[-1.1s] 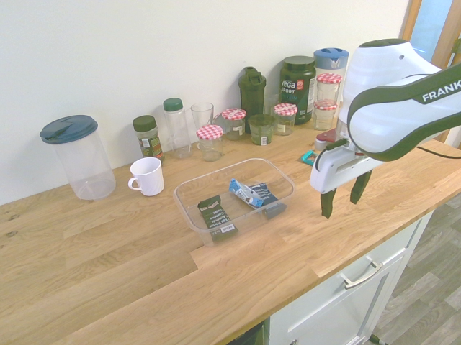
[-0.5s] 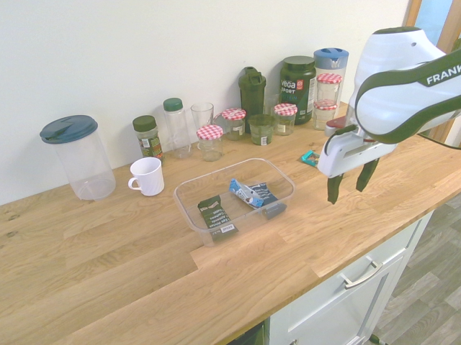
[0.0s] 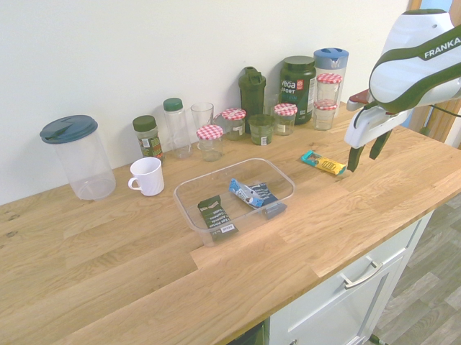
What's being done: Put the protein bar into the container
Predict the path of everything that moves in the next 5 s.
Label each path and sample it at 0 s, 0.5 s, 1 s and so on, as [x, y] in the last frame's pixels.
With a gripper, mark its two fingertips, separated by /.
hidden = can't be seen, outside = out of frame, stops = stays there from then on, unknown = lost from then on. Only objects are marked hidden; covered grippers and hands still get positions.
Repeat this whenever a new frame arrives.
yellow and teal protein bar: [323, 163] [323, 163] [323, 163] [323, 163] [323, 163] [322, 163] [322, 163] [325, 149] [310, 140] [275, 160] [241, 180]
robot gripper: [352, 171]/[372, 158] [339, 164]/[356, 150] [330, 162]/[344, 147] [326, 164]/[340, 150] [322, 167]/[335, 154] [318, 169]/[330, 157] [316, 168]/[324, 159] [319, 153]/[327, 145] [303, 145]/[312, 137] [268, 165]/[278, 156] [234, 184]/[245, 175]

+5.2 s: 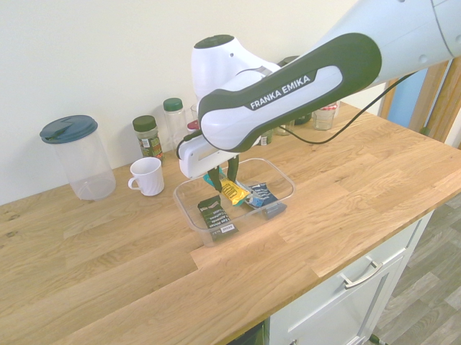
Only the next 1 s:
yellow and teal protein bar: [227, 188] [230, 197] [232, 203]
robot gripper: [220, 192]/[231, 183] [223, 203]/[234, 193] [225, 209]/[236, 200]

